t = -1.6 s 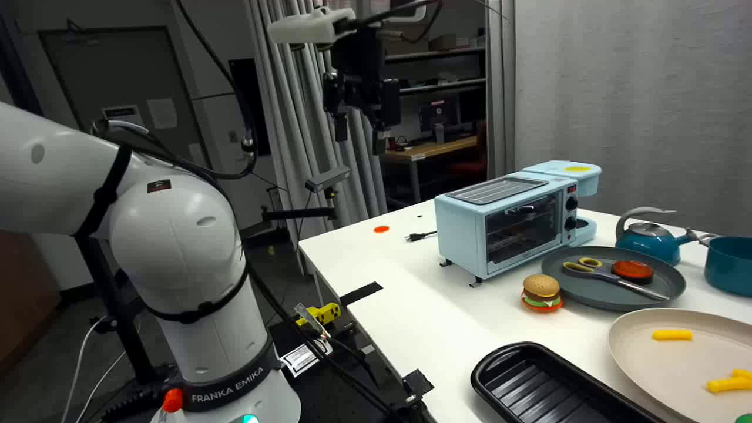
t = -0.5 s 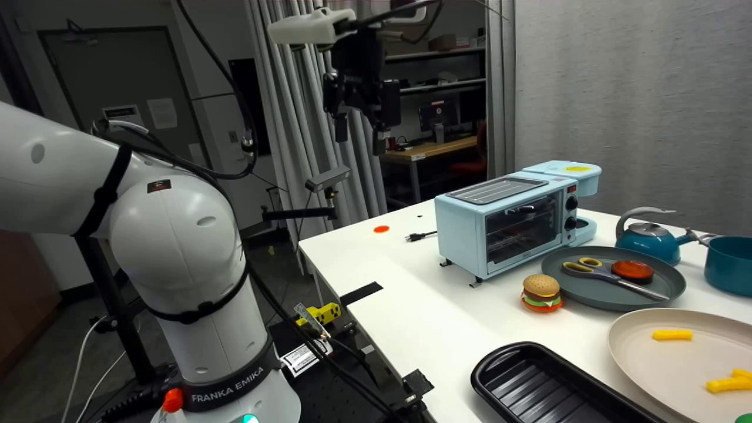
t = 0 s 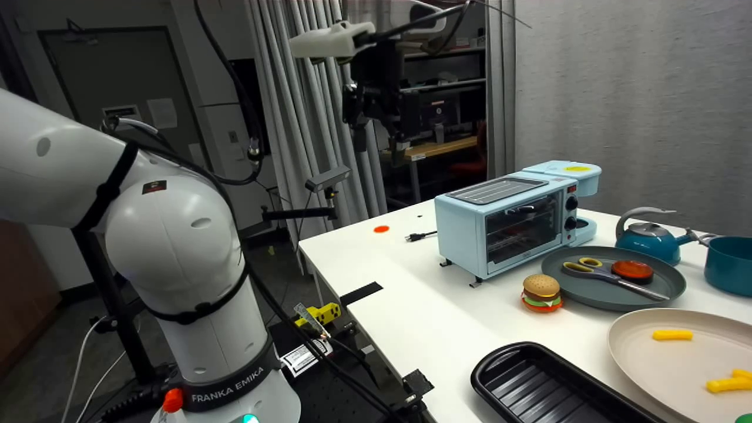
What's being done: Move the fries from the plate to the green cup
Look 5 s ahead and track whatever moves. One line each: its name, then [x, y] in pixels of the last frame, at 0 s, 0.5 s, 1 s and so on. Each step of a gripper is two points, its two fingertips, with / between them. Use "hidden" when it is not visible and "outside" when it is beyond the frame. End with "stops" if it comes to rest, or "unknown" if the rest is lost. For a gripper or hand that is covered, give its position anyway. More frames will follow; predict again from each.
gripper: [395, 164]/[360, 152] [467, 174]/[426, 163] [536, 180]/[486, 167] [534, 178]/[484, 166] [561, 192]/[509, 178] [652, 232]/[592, 209] [716, 272]/[659, 238] outside/[708, 254] outside/[718, 256] outside/[707, 270] [741, 367]/[708, 317]

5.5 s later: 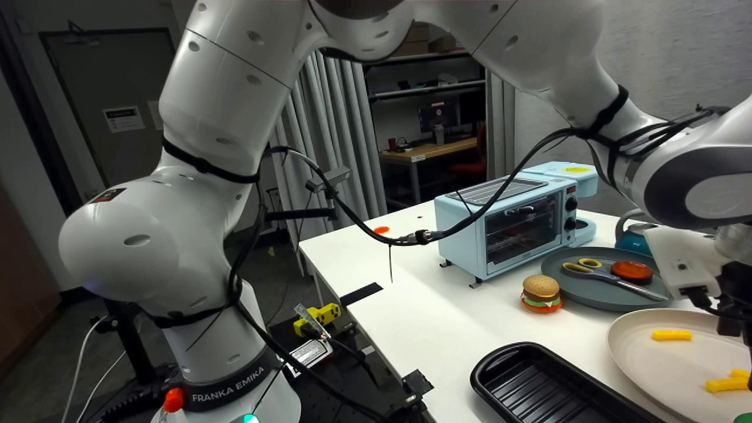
gripper: outside/[728, 336] outside/[743, 336] outside outside outside outside/[747, 341] outside/[737, 362] outside/[745, 375] [749, 397]/[748, 394] [745, 396]/[745, 396] outside

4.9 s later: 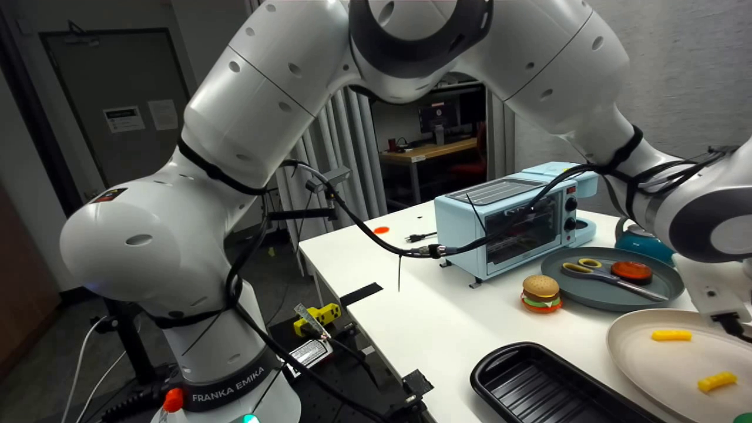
gripper: outside outside outside outside outside outside outside outside [731, 405]/[731, 405] outside outside

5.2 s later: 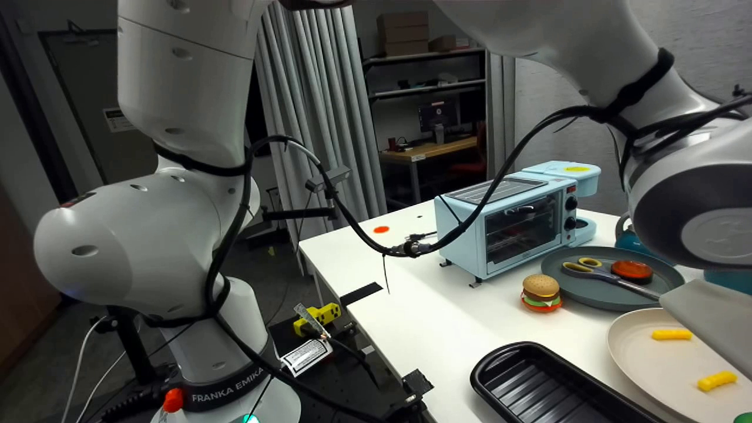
gripper: outside outside outside outside outside/[710, 338] [751, 370]/[679, 309] outside/[681, 312] outside/[680, 312] [731, 357]/[665, 302] [750, 358]/[678, 309] outside/[694, 347]

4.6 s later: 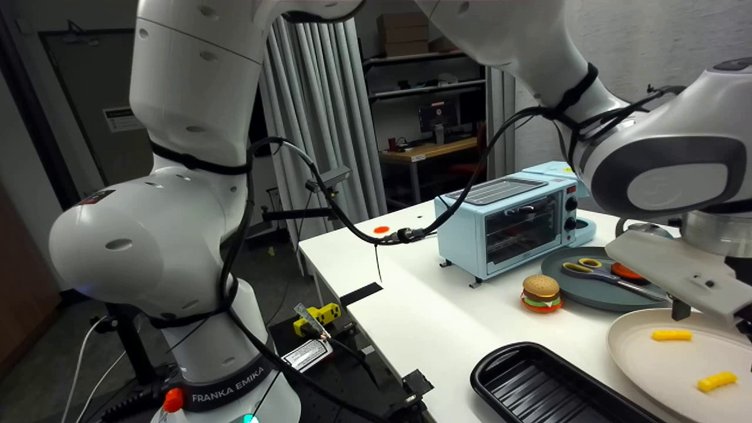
yellow toy fry: [717, 382] [717, 382] [717, 382] [717, 382] [717, 382] [717, 382] [719, 382] [722, 383] [745, 401] stops
gripper: outside/[682, 318] outside/[697, 350] outside/[713, 360] outside/[708, 368] outside/[706, 371] outside/[711, 375] outside/[701, 369] outside/[714, 376] outside/[742, 395] outside/[741, 398] outside/[747, 405]

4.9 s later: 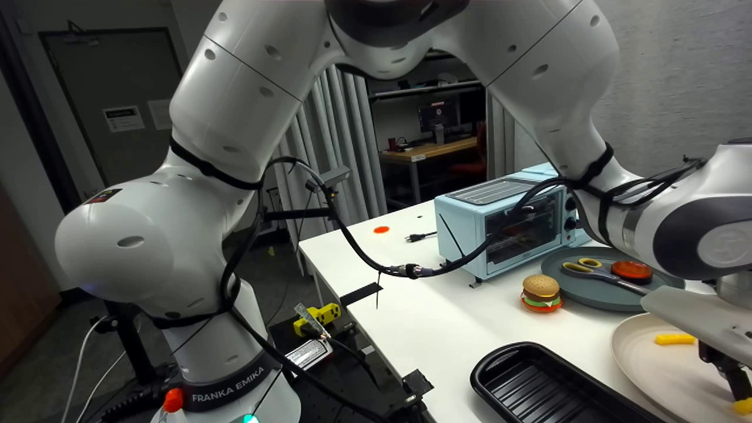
gripper: outside/[743, 403] outside outside outside outside outside outside outside outside outside/[747, 325] outside/[740, 299]

